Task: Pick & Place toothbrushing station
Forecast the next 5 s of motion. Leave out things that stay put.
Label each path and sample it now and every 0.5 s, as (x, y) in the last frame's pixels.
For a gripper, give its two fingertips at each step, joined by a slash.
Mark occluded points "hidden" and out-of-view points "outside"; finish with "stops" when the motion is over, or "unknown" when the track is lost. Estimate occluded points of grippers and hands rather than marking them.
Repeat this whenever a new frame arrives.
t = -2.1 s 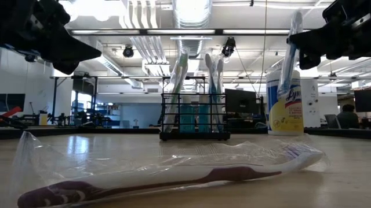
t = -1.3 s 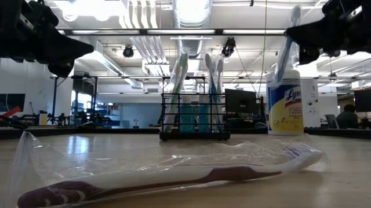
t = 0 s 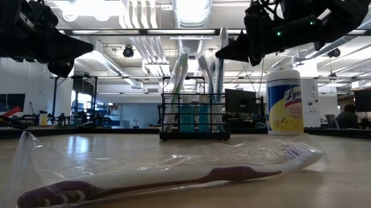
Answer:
wrapped blue toothbrush: (221, 67) (220, 80) (219, 93) (219, 93) (219, 93) (219, 93) (220, 92) (220, 92) (220, 92) (220, 92) hidden
robot's left gripper: (92, 56)/(91, 55) (92, 56)/(91, 55) (92, 56)/(91, 55) (92, 56)/(91, 55) (92, 56)/(91, 55) (92, 53)/(92, 52) (94, 53)/(94, 53) (114, 14)/(114, 14) outside (203, 71)/(213, 49) (233, 137)/(257, 128)
robot's right gripper: (217, 55)/(217, 55) (214, 77)/(215, 77) (210, 89)/(210, 89) (211, 81)/(213, 82) (224, 54)/(226, 58) outside outside (305, 6)/(305, 6) (305, 10)/(305, 10) (299, 14)/(299, 14) (298, 15)/(298, 15)

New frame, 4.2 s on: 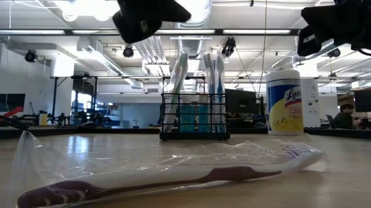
wrapped purple and white toothbrush: (170, 177) (170, 177) (169, 176) (164, 175) hidden hidden (85, 10) (77, 20) (75, 15) (84, 5) (119, 25)
robot's left gripper: (187, 13)/outside (232, 91)/(251, 69) (227, 161)/(250, 159) (209, 197)/outside (197, 139)/(196, 140) outside outside (81, 15)/(80, 14) (78, 10)/(77, 10) outside outside
robot's right gripper: (303, 11)/(303, 11) (298, 15)/(298, 15) (298, 16)/(298, 16) (298, 19)/(298, 19) (298, 18)/(298, 18) (298, 7)/(298, 7) (298, 4)/(298, 4) (297, 10)/(297, 10) stops

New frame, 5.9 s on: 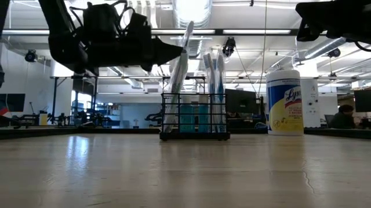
wrapped purple and white toothbrush: (181, 60) (179, 74) (177, 85) (178, 84) (181, 86) (181, 86) (181, 86) (181, 86) (181, 84) (180, 82) (173, 89)
robot's left gripper: (184, 49)/(184, 49) (186, 67)/(186, 67) (181, 77)/(181, 77) (180, 74)/(182, 72) (179, 62)/(181, 59) (189, 46)/(191, 43) (191, 47)/(194, 44) (191, 47)/(193, 45) (193, 44)/(193, 44) (188, 37)/(188, 37) (169, 51)/(169, 51)

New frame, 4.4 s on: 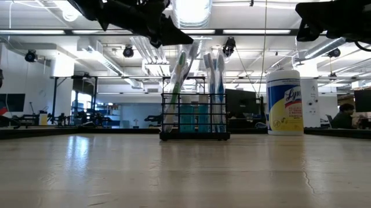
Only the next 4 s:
wrapped purple and white toothbrush: (182, 80) (173, 88) (173, 90) stops
robot's left gripper: (191, 39)/(191, 39) (171, 45)/(171, 45) (166, 59)/(166, 59) (160, 48)/(160, 45) (125, 35)/(125, 35) (102, 38)/(102, 37) (96, 57)/(96, 57) stops
robot's right gripper: (297, 7)/(297, 7) (297, 7)/(297, 7) (297, 7)/(297, 7) (284, 23)/(284, 23) (280, 27)/(280, 27) (289, 28)/(289, 28) (291, 34)/(291, 34) (290, 34)/(290, 34) (290, 37)/(290, 37)

